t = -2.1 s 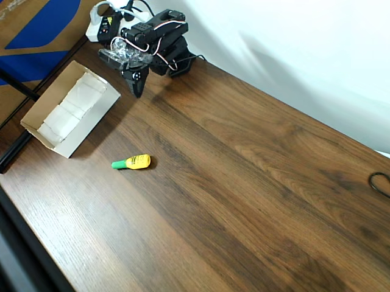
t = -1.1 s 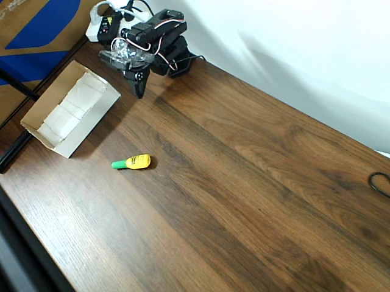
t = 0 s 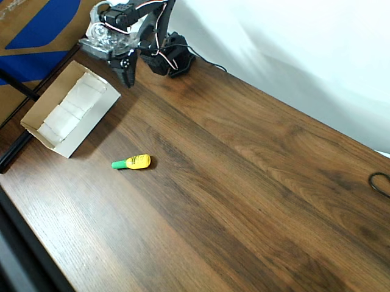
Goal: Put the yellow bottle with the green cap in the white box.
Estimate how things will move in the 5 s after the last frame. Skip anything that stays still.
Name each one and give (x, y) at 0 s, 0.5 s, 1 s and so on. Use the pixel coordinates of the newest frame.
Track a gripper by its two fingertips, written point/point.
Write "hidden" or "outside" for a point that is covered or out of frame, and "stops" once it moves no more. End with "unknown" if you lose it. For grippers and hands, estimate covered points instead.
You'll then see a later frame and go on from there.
gripper: (103, 98)/(105, 99) (98, 114)/(102, 115) (105, 137)/(113, 138) (92, 143)/(103, 146) (106, 157)/(118, 159) (94, 165)/(105, 168) (95, 174)/(111, 178) (113, 180)/(132, 181) (122, 182)/(139, 182) (122, 182)/(139, 182) (125, 181)/(142, 181)

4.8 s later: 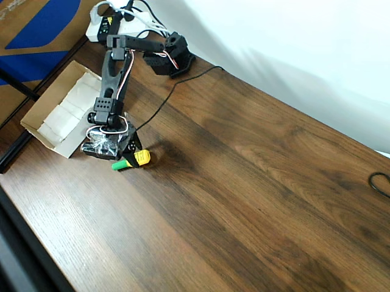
yellow bottle with green cap: (132, 160) (129, 151) (125, 150) (108, 142) (88, 126) (73, 111) (69, 98) (71, 104) (74, 111) stops
gripper: (123, 181)/(141, 181) (123, 180)/(131, 180) (121, 180)/(127, 180) (94, 170)/(100, 171) (63, 145)/(68, 147) (43, 128)/(46, 131) (32, 106)/(33, 109) (35, 102)/(37, 110) (40, 117)/(40, 117) (64, 122)/(64, 122) (94, 120)/(94, 120)

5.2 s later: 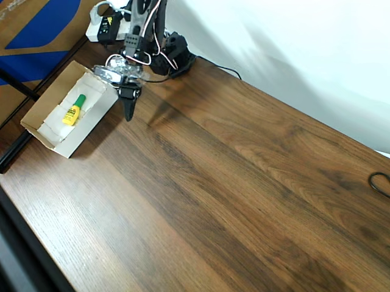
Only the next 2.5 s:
gripper: (101, 120)/(103, 121) (111, 120)/(111, 121) (119, 115)/(119, 115) (128, 108)/(128, 108) stops

